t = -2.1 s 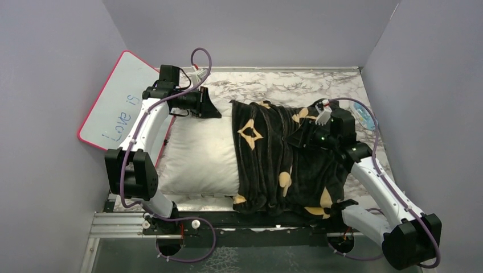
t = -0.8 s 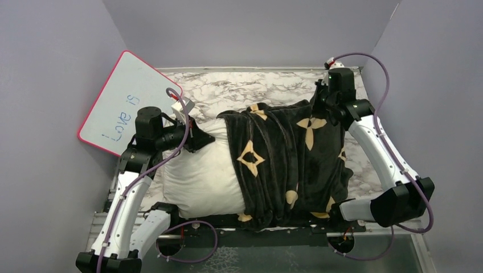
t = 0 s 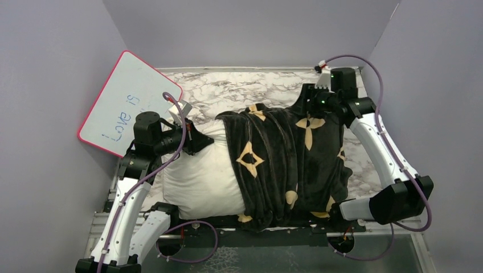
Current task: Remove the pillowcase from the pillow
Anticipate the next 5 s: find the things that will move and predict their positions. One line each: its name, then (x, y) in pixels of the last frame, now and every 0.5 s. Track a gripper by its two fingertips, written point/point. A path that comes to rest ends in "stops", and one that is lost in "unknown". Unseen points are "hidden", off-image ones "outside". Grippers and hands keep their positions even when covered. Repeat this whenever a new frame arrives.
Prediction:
white pillow: (246, 167) (247, 167) (247, 167) (247, 167) (248, 167) (248, 167) (248, 166) (250, 165) (242, 141) (241, 136) (241, 136)
black pillowcase with tan flowers: (289, 164) (289, 164) (289, 164) (288, 166) (292, 164) (293, 165) (296, 164) (301, 161) (293, 146) (285, 145) (285, 145)
robot's left gripper: (214, 139)/(214, 139) (214, 139)/(214, 139) (214, 140)/(214, 140) (214, 140)/(214, 140) (215, 139)/(215, 139) (214, 140)/(214, 140) (214, 139)/(214, 139) (214, 138)/(214, 138) (216, 93)/(217, 93) (196, 78)/(216, 79) (185, 144)/(204, 142)
robot's right gripper: (291, 109)/(301, 109) (324, 102)/(324, 102) (301, 98)/(311, 99) (279, 119)/(281, 118) (310, 107)/(310, 107) (266, 114)/(281, 110) (292, 110)/(292, 110) (296, 105)/(307, 105) (317, 122)/(335, 126) (294, 145)/(307, 144) (286, 154)/(290, 149)

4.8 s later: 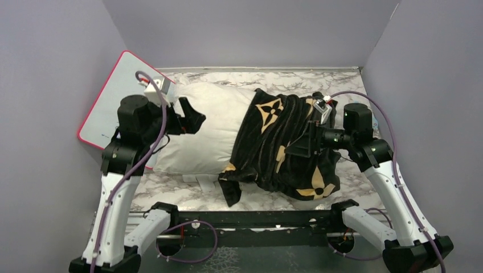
white pillow: (241, 136) (241, 136) (241, 135) (245, 129) (245, 120) (243, 117) stops
black pillowcase with tan flowers: (285, 145) (285, 145) (284, 145) (283, 143) (283, 130) (284, 124) (284, 123) (283, 117) (282, 115) (283, 119) (284, 123)
robot's left gripper: (184, 115)/(205, 115) (199, 175)/(212, 167) (204, 164)/(213, 153) (211, 143)/(211, 143) (216, 143)/(216, 143) (218, 144)/(218, 144) (218, 144)/(218, 144) (214, 144)/(214, 144) (212, 146)/(212, 146) (216, 149)/(216, 149) (217, 149)/(217, 149)
robot's right gripper: (285, 150)/(292, 147) (286, 160)/(290, 155) (285, 159)/(291, 157) (293, 158)/(302, 163) (294, 143)/(310, 149) (304, 136)/(321, 146) (292, 160)/(301, 171) (319, 142)/(319, 142) (322, 131)/(331, 136) (288, 159)/(296, 168) (269, 161)/(280, 170)

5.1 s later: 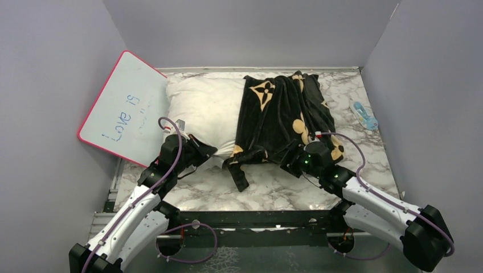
white pillow: (241, 118) (243, 117) (246, 121) (246, 121) (246, 121) (248, 122) (248, 123) (248, 123) (248, 125) (247, 127) (245, 133)
black pillowcase with tan flowers: (284, 123) (287, 117) (288, 123) (289, 124) (291, 125) (294, 125) (296, 126) (297, 128) (299, 131) (301, 134) (302, 138)
robot's left gripper: (217, 149)/(217, 149) (217, 147)/(217, 147) (217, 148)/(217, 148) (218, 148)/(218, 148) (218, 147)/(218, 147) (215, 147)/(215, 147) (216, 147)/(216, 147) (215, 147)/(215, 147) (212, 147)/(212, 147) (209, 154)/(209, 154) (209, 157)/(209, 157)
robot's right gripper: (272, 156)/(281, 164) (304, 145)/(304, 145) (303, 147)/(307, 150) (270, 153)/(278, 161) (281, 147)/(281, 147) (299, 142)/(307, 146) (265, 150)/(276, 158) (287, 144)/(287, 144) (299, 145)/(300, 145) (299, 128)/(314, 129) (273, 116)/(285, 115)

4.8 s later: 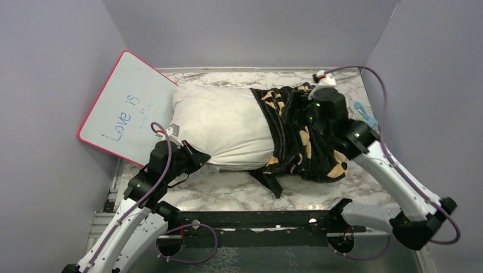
white pillow: (247, 128) (242, 141) (241, 146) (239, 153) (238, 162) (238, 163) stops
black pillowcase with tan flowers: (302, 136) (301, 141) (300, 144) (299, 148) (298, 153) (299, 153) (299, 155) (300, 159) (304, 161) (307, 163) (310, 163)
robot's left gripper: (209, 156)/(209, 156) (201, 134)/(216, 132) (230, 116)/(244, 117) (239, 141)/(239, 141) (236, 150)/(236, 150) (234, 153)/(234, 153) stops
robot's right gripper: (283, 109)/(305, 109) (281, 138)/(283, 138) (277, 152)/(279, 152) (287, 127)/(300, 127) (271, 97)/(292, 94) (325, 86)/(326, 86) (300, 81)/(314, 82) (274, 110)/(279, 108) (312, 103)/(312, 103) (284, 102)/(298, 99) (288, 113)/(289, 113)

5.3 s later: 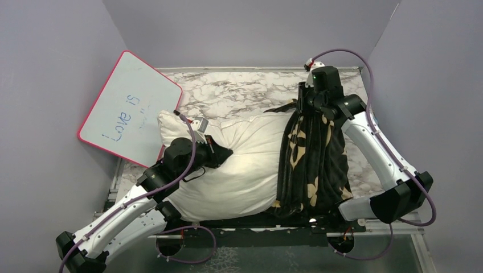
white pillow: (241, 164) (241, 160) (241, 157) (242, 152) (244, 121) (241, 124) (241, 124) (236, 119) (232, 114) (231, 111) (231, 110)
black pillowcase with tan flowers: (312, 163) (312, 155) (312, 155) (313, 154) (291, 161) (282, 157) (282, 157) (280, 150) (279, 144) (282, 136) (283, 133)
robot's left gripper: (232, 153)/(232, 153) (214, 146)/(233, 145) (175, 161)/(198, 152) (208, 158)/(213, 157) (205, 83)/(205, 83) (188, 97)/(210, 96) (199, 149)/(217, 146) (216, 161)/(228, 153) (231, 141)/(237, 138) (235, 135)/(235, 135) (236, 136)/(236, 136)
robot's right gripper: (298, 105)/(303, 104) (317, 114)/(338, 115) (299, 139)/(318, 143) (296, 134)/(315, 137) (292, 136)/(310, 141) (283, 136)/(300, 140) (309, 129)/(328, 135) (293, 149)/(309, 156) (282, 132)/(298, 136) (322, 108)/(338, 118) (308, 130)/(314, 137)

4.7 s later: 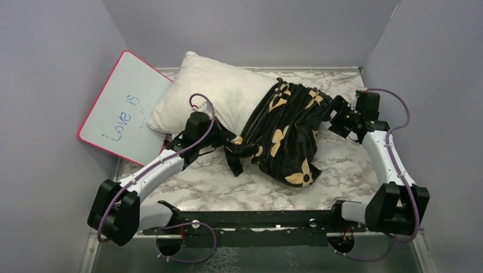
black pillowcase with tan flowers: (283, 133) (284, 133) (284, 133) (285, 134) (285, 134) (285, 134) (285, 134) (285, 134) (286, 134) (294, 134) (295, 137)
robot's right gripper: (316, 116)/(329, 127) (312, 137)/(312, 137) (335, 124)/(346, 138) (316, 142)/(325, 155) (306, 138)/(307, 144) (322, 128)/(322, 128) (316, 139)/(321, 149) (305, 147)/(306, 149) (318, 142)/(318, 142) (356, 147)/(356, 147) (352, 141)/(354, 144)

